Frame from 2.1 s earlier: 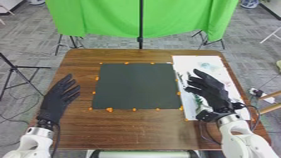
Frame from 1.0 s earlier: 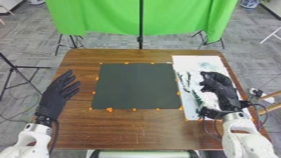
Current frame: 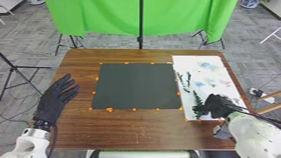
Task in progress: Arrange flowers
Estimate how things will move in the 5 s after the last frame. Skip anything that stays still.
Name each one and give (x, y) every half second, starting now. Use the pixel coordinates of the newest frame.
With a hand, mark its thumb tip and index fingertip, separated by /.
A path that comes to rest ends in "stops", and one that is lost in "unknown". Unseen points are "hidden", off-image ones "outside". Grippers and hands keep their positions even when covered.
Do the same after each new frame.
green fern sprig: (199, 105) (199, 105) (199, 105) (199, 105) (194, 103) (198, 103) (196, 95) (181, 82) (144, 78) (120, 88) (115, 93)
left black-gloved robot hand: (74, 95)/(79, 86) (74, 95)/(79, 86) (75, 95)/(79, 87) (76, 96)/(81, 88) (76, 96)/(81, 88) (76, 97)/(80, 89) (71, 96)/(76, 88) (63, 96)/(69, 88) (61, 101)/(67, 95) (67, 104)/(72, 98) (73, 103)/(79, 96)
right black-gloved robot hand: (192, 108)/(205, 113) (198, 108)/(210, 112) (193, 110)/(204, 114) (192, 112)/(198, 116) (192, 113)/(195, 116) (196, 112)/(199, 115) (193, 102)/(196, 105) (178, 86)/(181, 89) (142, 82)/(145, 85) (117, 91)/(120, 93) (110, 97)/(114, 99)

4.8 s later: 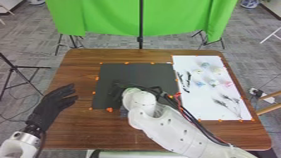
left black-gloved robot hand: (72, 103)/(78, 97) (76, 102)/(82, 96) (77, 101)/(83, 95) (77, 102)/(84, 95) (78, 102)/(84, 96) (73, 104)/(79, 98) (71, 107)/(76, 100) (70, 108)/(75, 102) stops
right black-gloved robot hand: (111, 94)/(114, 97) (110, 101)/(114, 102) (108, 101)/(112, 103) (108, 101)/(112, 101) (107, 101)/(112, 99) (100, 88)/(110, 88) (151, 65)/(163, 70) (214, 73)/(229, 79) (236, 96)/(250, 103) (231, 104)/(245, 111) (232, 103)/(242, 110)

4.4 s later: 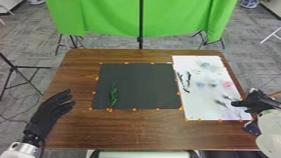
branched sprig with yellow-green buds: (229, 104) (231, 102) (233, 100) (226, 97) (185, 90) (151, 86) (145, 92) (139, 95) stops
left black-gloved robot hand: (69, 109)/(75, 103) (69, 109)/(75, 103) (69, 109)/(75, 103) (70, 110)/(75, 104) (71, 111)/(76, 104) (72, 112)/(78, 105) (73, 112)/(79, 105) stops
right black-gloved robot hand: (231, 104)/(245, 111) (232, 103)/(243, 110) (233, 103)/(241, 110) (225, 101)/(231, 107) (187, 93)/(191, 98) (155, 88)/(158, 91) (146, 94)/(150, 96) (135, 97)/(141, 97) (137, 81)/(144, 82) (144, 91)/(149, 83) (149, 99)/(152, 84)

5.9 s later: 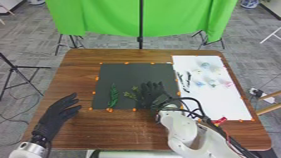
branched sprig with yellow-green buds: (137, 96) (137, 96) (137, 96) (137, 96) (137, 96) (137, 96) (132, 96) stops
right black-gloved robot hand: (140, 103)/(142, 85) (140, 102)/(143, 84) (140, 101)/(143, 83) (140, 99)/(143, 82) (144, 102)/(145, 86) (141, 102)/(142, 85) (135, 103)/(136, 86) (135, 102)/(136, 86) (140, 102)/(142, 85) (154, 96)/(159, 81) (167, 91)/(175, 76)

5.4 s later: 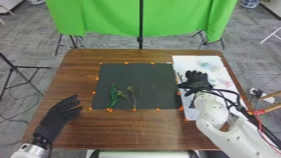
dark forked sprig: (184, 82) (184, 82) (184, 82) (186, 82) (183, 83) (181, 84) (181, 84) stops
right black-gloved robot hand: (178, 86)/(187, 73) (177, 87)/(186, 74) (179, 86)/(187, 73) (181, 82)/(187, 75) (179, 85)/(184, 76) (176, 86)/(183, 74) (174, 87)/(182, 77) (173, 88)/(182, 78) (175, 88)/(181, 77) (177, 88)/(181, 77) (177, 88)/(184, 77)

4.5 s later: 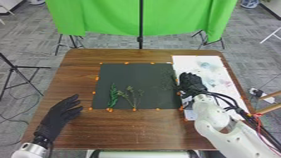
dark forked sprig: (179, 84) (179, 84) (179, 84) (178, 84) (178, 85) (178, 84) (175, 80) (166, 83) (158, 91) (156, 93) (156, 94)
right black-gloved robot hand: (177, 88)/(181, 77) (177, 88)/(184, 77) (176, 87)/(187, 76) (175, 88)/(182, 79) (174, 88)/(177, 82) (176, 89)/(178, 84) (175, 88)/(177, 84) (166, 91)/(168, 87) (156, 98)/(159, 94) (154, 100)/(157, 96) (154, 101)/(157, 97)

